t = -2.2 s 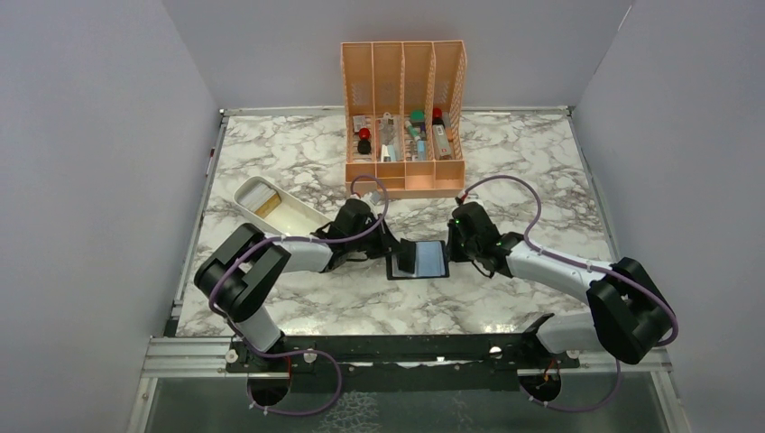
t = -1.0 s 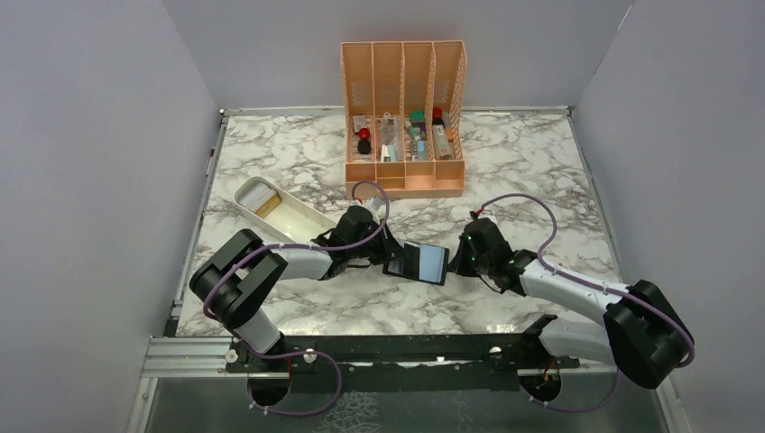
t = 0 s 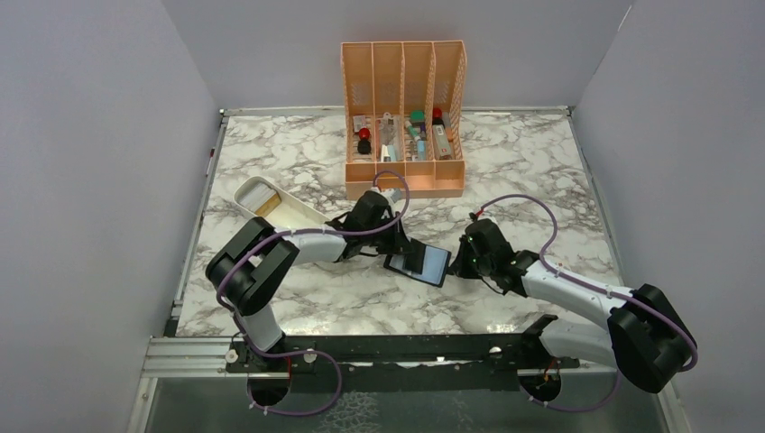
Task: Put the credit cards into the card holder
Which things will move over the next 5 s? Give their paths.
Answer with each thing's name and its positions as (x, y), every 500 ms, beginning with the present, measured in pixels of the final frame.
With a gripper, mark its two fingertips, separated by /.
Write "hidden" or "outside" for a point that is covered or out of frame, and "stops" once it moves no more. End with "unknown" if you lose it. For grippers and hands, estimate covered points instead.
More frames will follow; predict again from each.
black credit card: (414, 256) (410, 254) (411, 255) (411, 256) (413, 259) (416, 260) (420, 265) (424, 266) stops
robot's left gripper: (413, 249)/(413, 249) (409, 247)/(409, 247) (410, 248)/(410, 248) (411, 250)/(411, 250) (410, 253)/(410, 253) (416, 254)/(416, 254) (416, 259)/(419, 259) (420, 263)/(425, 263) (419, 259)/(427, 260) (419, 262)/(428, 262) (414, 264)/(424, 265)

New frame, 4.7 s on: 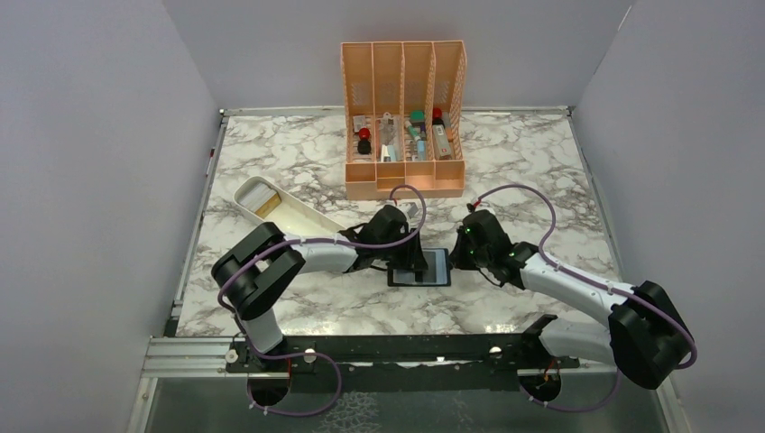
robot's left gripper: (417, 266)/(427, 267) (414, 264)/(425, 265) (422, 264)/(432, 265) (433, 269)/(443, 270) (423, 268)/(429, 269) (418, 270)/(419, 270) (419, 270)/(420, 270) (420, 269)/(421, 269) (420, 269)/(421, 269) (420, 269)/(421, 269) (414, 265)/(417, 266)
robot's right gripper: (451, 258)/(452, 258) (451, 257)/(452, 257) (451, 257)/(452, 257) (452, 255)/(455, 255) (442, 252)/(455, 252) (433, 261)/(449, 262) (433, 263)/(448, 263) (432, 261)/(444, 261) (427, 263)/(438, 263) (421, 264)/(435, 263) (419, 261)/(431, 261)

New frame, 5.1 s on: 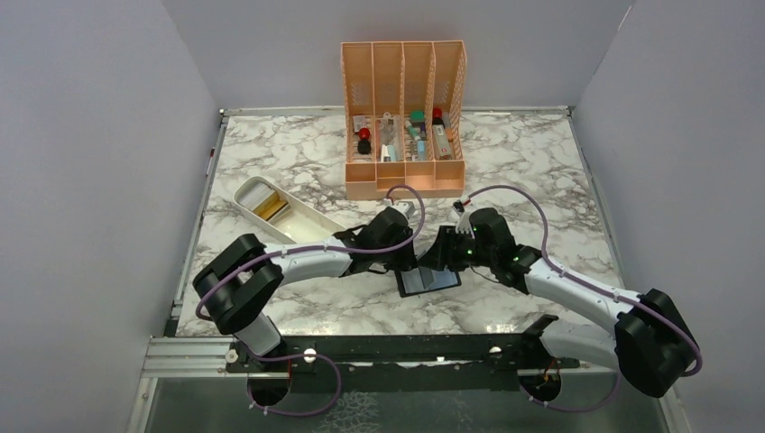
robot's left gripper: (413, 264)/(416, 264) (399, 242)/(405, 242) (340, 197)/(350, 198) (265, 190)/(281, 195) (254, 193)/(271, 202) (253, 187)/(268, 197) (253, 190)/(266, 198) (256, 192)/(260, 194) (265, 190)/(265, 190) (274, 184)/(274, 184) (296, 155)/(296, 155)
robot's right gripper: (419, 262)/(430, 262) (410, 268)/(421, 267) (409, 273)/(419, 271) (419, 267)/(430, 264) (422, 271)/(433, 267) (422, 270)/(434, 266) (422, 270)/(433, 266) (422, 270)/(433, 265) (421, 269)/(432, 265) (421, 268)/(432, 264) (431, 257)/(446, 255)

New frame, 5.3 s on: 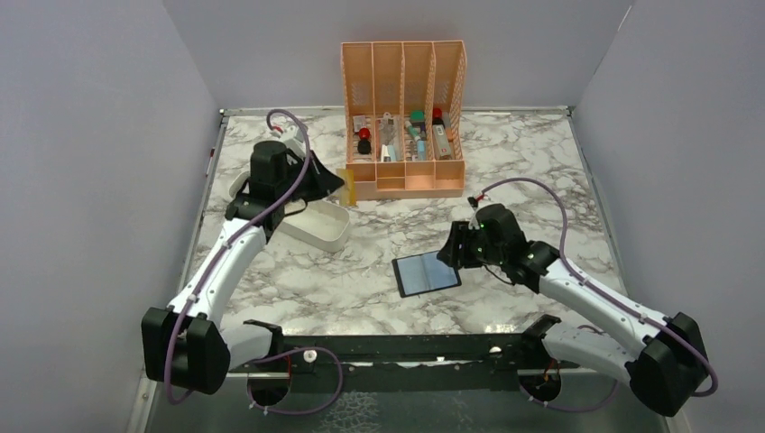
gold credit card: (345, 187) (391, 230) (404, 257) (406, 265) (409, 271) (416, 271) (417, 270) stops
robot's left gripper: (343, 180)/(343, 180) (401, 233)/(401, 233) (404, 251)/(404, 251) (403, 258)/(403, 258) (412, 264)/(412, 264) (416, 264)/(416, 264) stops
robot's right gripper: (438, 255)/(454, 255) (446, 255)/(461, 254) (449, 273)/(459, 274) (443, 281)/(452, 283) (441, 276)/(450, 277) (445, 278)/(451, 279) (445, 278)/(451, 279) (445, 278)/(451, 279) (452, 267)/(461, 269) (451, 269)/(457, 270) (451, 268)/(455, 269)

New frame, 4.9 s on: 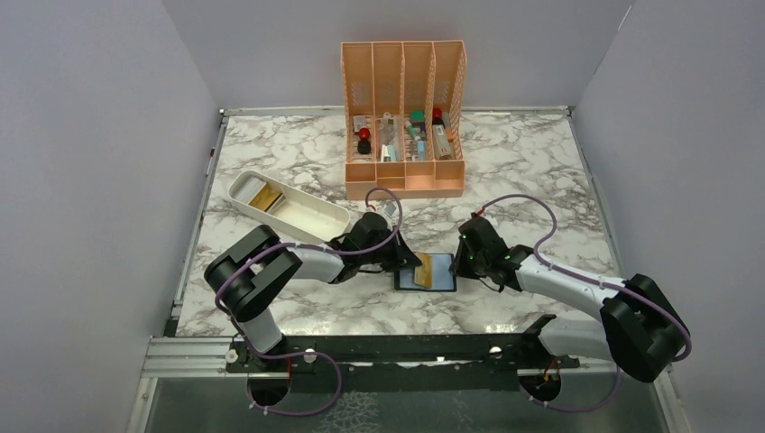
black card holder with clear sleeves: (426, 272) (424, 272) (422, 272) (422, 273) (422, 273) (422, 274) (422, 274) (423, 273) (423, 268) (424, 259) (424, 252)
gold credit card: (422, 269) (426, 270) (427, 272) (429, 273) (430, 273) (432, 274) (434, 274) (436, 274) (437, 270) (436, 262) (435, 256)
robot's left gripper: (421, 263)/(421, 263) (422, 264)/(422, 264) (425, 265)/(428, 264) (417, 265)/(423, 263) (419, 266)/(425, 265) (425, 268)/(431, 267) (422, 265)/(429, 265) (426, 269)/(433, 269) (429, 271)/(437, 271) (430, 235)/(441, 239) (389, 200)/(401, 204)
robot's right gripper: (451, 268)/(455, 269) (450, 269)/(454, 270) (448, 269)/(452, 270) (451, 273)/(455, 274) (450, 273)/(454, 274) (449, 272)/(453, 273) (453, 274)/(457, 275) (452, 273)/(456, 274) (451, 273)/(455, 273) (446, 260)/(461, 262) (444, 254)/(459, 255)

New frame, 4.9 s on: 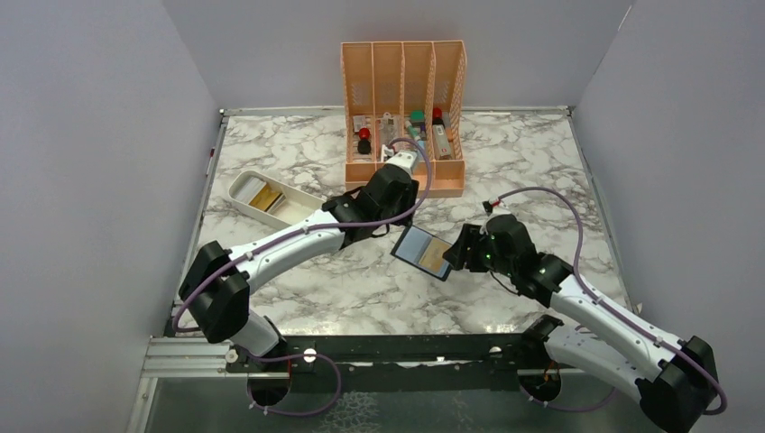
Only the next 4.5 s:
gold credit card: (267, 199) hidden hidden hidden hidden hidden hidden hidden (285, 163) (336, 181)
robot's left gripper: (400, 205)/(412, 209) (311, 171)/(324, 176) (254, 184)/(268, 189) (250, 187)/(264, 194) (250, 188)/(260, 193) (250, 182)/(256, 186) (253, 183)/(254, 184) (261, 182)/(261, 182) (280, 163)/(280, 163) (335, 180)/(335, 180)
robot's right gripper: (445, 254)/(461, 255) (442, 255)/(457, 253) (442, 252)/(457, 250) (440, 250)/(456, 248) (440, 248)/(456, 245) (440, 248)/(456, 245) (440, 248)/(456, 245) (438, 248)/(453, 245) (431, 251)/(445, 249) (420, 241)/(425, 241)

